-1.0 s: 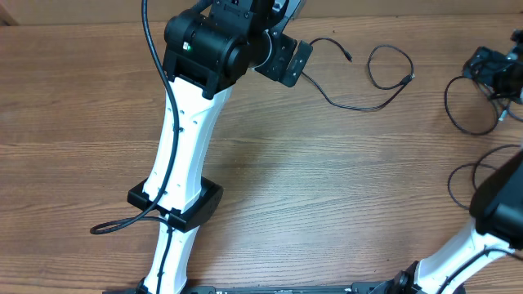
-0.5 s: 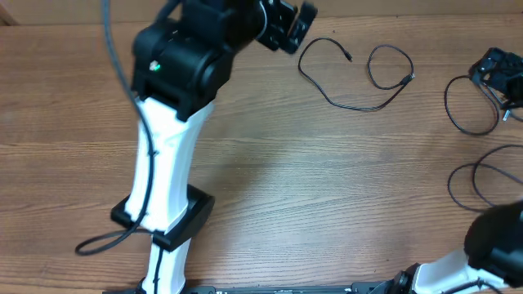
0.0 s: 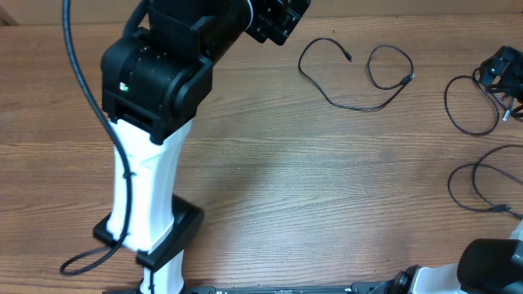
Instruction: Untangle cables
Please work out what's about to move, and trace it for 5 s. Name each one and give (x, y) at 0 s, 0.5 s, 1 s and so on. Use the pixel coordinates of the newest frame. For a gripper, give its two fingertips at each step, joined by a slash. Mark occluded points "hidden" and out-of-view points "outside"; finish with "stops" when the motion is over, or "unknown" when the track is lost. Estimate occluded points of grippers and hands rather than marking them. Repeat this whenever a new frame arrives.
robot's left gripper: outside outside/(237, 28) (128, 91)/(200, 114) (129, 129)/(192, 145) (129, 147)/(187, 153) (82, 165)/(146, 157) (91, 168)/(151, 164) (109, 185)/(158, 192) (109, 185)/(158, 192) (109, 185)/(158, 192) (94, 191)/(145, 193)
robot's right gripper: (482, 73)/outside (464, 75)/(508, 86) (454, 105)/(516, 99) (434, 152)/(492, 154) (428, 148)/(483, 148) (401, 150)/(453, 142) (387, 151)/(435, 139) (385, 156)/(433, 144) (382, 169)/(428, 158) stops

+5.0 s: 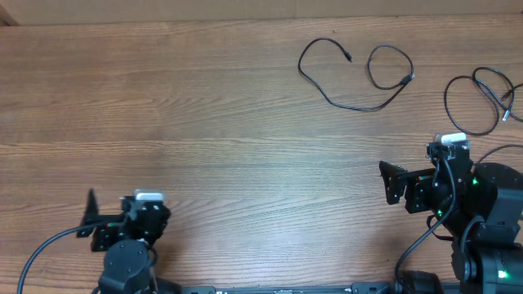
robot's left gripper: (94, 191)/(145, 193) (67, 174)/(126, 166) (111, 153)/(164, 154) (122, 172)/(166, 165) (128, 176)/(173, 172) stops
robot's right gripper: (383, 169)/(429, 158) (383, 169)/(429, 158) (383, 169)/(429, 159) (383, 169)/(429, 159) (383, 169)/(429, 159) (383, 169)/(429, 159) (383, 167)/(430, 156) (394, 137)/(450, 121) (384, 158)/(433, 147) (391, 158)/(439, 155) (384, 166)/(427, 164)

